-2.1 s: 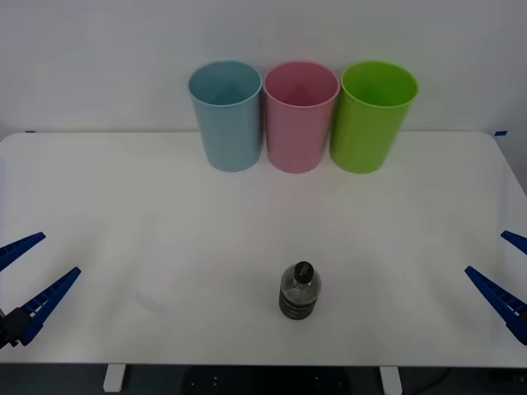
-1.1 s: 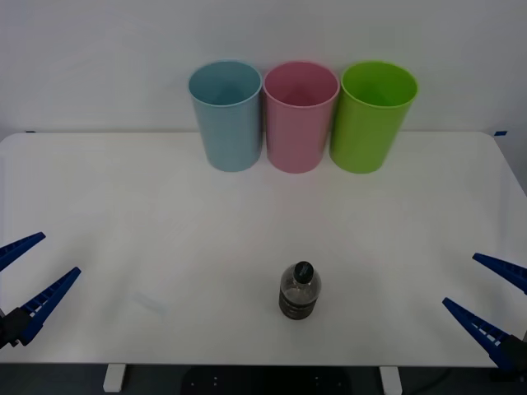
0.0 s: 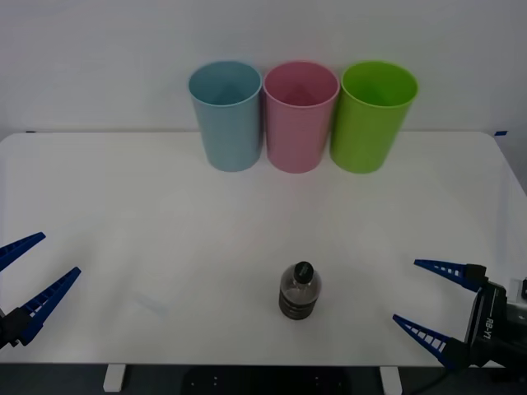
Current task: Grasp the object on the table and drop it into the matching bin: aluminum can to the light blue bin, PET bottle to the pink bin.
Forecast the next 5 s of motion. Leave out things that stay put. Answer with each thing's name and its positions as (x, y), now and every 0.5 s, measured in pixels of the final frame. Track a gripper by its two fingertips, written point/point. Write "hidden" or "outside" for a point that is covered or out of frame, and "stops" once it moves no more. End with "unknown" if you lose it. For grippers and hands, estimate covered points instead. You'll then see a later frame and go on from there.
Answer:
PET bottle with black cap: (300, 291) (300, 291) (300, 291) (300, 291) (300, 291) (300, 291) (305, 284) (311, 275) (321, 260) (340, 224) (358, 175)
robot's right gripper: (396, 315)/(415, 265) (365, 318)/(381, 265) (335, 321)/(352, 269) (312, 324)/(329, 271) (287, 313)/(308, 264) (279, 308)/(300, 260) (284, 294)/(294, 271) (291, 281)/(296, 271) (306, 260)/(312, 252) (321, 225)/(327, 218) (346, 170)/(353, 164)

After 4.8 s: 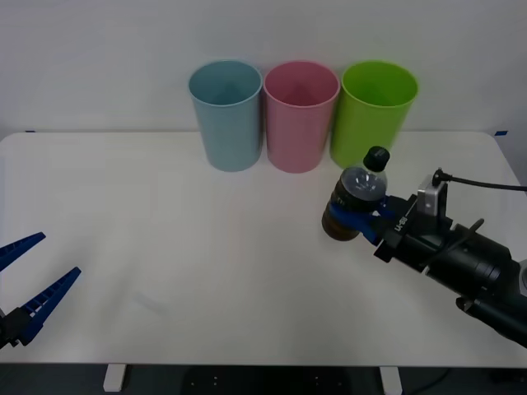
PET bottle with black cap: (355, 197) (362, 143) (369, 88) (374, 38) (346, 33) (317, 28) (300, 25) (299, 41) (299, 90) (297, 119) (295, 123)
robot's right gripper: (337, 193)/(344, 187) (360, 134)/(366, 129) (365, 76)/(372, 72) (347, 39)/(355, 36) (314, 28)/(322, 25) (292, 26)/(301, 24) (286, 28)/(295, 25) (276, 32)/(305, 22) (270, 41)/(313, 27) (285, 57)/(328, 40) (324, 87)/(367, 65)

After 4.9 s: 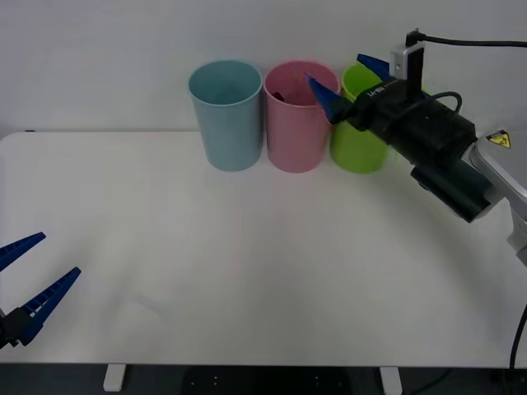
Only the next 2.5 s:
robot's right gripper: (311, 77)/(354, 56) (360, 121)/(401, 95) (402, 171)/(441, 138) (427, 222)/(462, 183) (437, 249)/(467, 204) (438, 263)/(466, 218)

